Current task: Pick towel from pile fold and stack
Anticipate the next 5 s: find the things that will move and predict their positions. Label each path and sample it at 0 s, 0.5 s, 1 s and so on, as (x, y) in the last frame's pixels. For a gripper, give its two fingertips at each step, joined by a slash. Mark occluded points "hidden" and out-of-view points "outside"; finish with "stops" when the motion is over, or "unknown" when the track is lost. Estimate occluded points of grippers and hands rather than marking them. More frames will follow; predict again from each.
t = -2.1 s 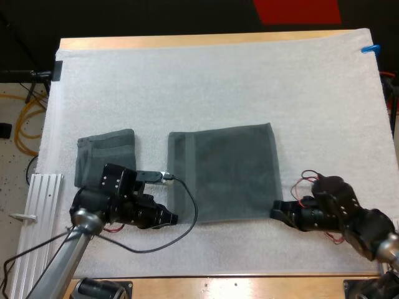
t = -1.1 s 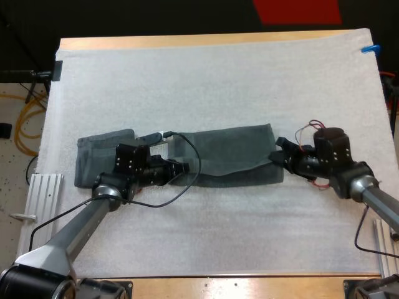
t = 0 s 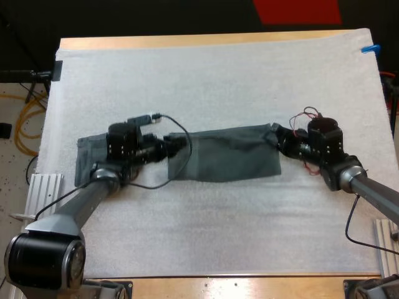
dark gray towel: (224, 154) (225, 154) (225, 154) (225, 154) (225, 154) (227, 153) (261, 149) (273, 150) (259, 153) (253, 154) (253, 154)
robot's left gripper: (179, 141)/(190, 137) (167, 109)/(182, 111) (139, 126)/(166, 133) (146, 155)/(170, 160) stops
robot's right gripper: (272, 136)/(272, 136) (257, 105)/(277, 105) (282, 123)/(315, 114) (280, 148)/(308, 143) (261, 153)/(282, 150) (270, 155)/(270, 155) (316, 144)/(317, 144) (301, 138)/(302, 138) (249, 150)/(249, 150) (225, 155)/(245, 151) (207, 177)/(229, 169)

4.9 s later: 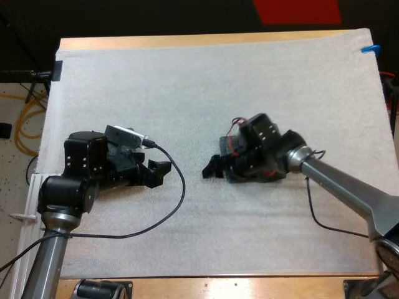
dark gray towel: (253, 154) (253, 154) (253, 154) (253, 154) (253, 154) (259, 154) (249, 151) (144, 129) (113, 132) (108, 143) (104, 148)
robot's left gripper: (147, 156)/(172, 160) (148, 153)/(172, 157) (158, 143)/(181, 144) (214, 146)/(235, 142) (225, 159)/(245, 151) (246, 166)/(262, 161) (246, 157)/(247, 157) (153, 131)/(155, 131) (116, 132)/(117, 132) (100, 146)/(102, 145) (82, 154)/(97, 150)
robot's right gripper: (210, 173)/(232, 165) (217, 157)/(241, 141) (260, 160)/(292, 139) (279, 173)/(314, 156) (279, 173)/(314, 156) (279, 173)/(314, 156) (279, 173)/(314, 156) (277, 169)/(312, 152) stops

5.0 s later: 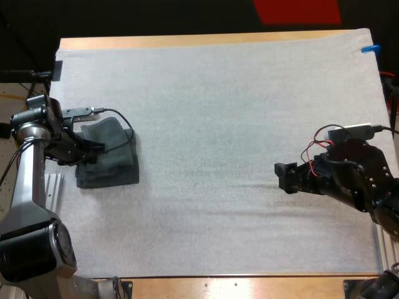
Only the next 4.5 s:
robot's left gripper: (82, 154)/(97, 150) (46, 138)/(67, 133) (69, 122)/(93, 122) (77, 143)/(101, 145) (72, 175)/(98, 180) (73, 236)/(99, 241) (77, 242)/(101, 246) (91, 223)/(113, 225) (90, 219)/(112, 222) (89, 218)/(112, 221)
robot's right gripper: (277, 169)/(312, 152) (277, 169)/(312, 152) (276, 153)/(311, 134) (359, 130)/outside (396, 170)/outside outside (382, 226)/outside (364, 209)/outside stops

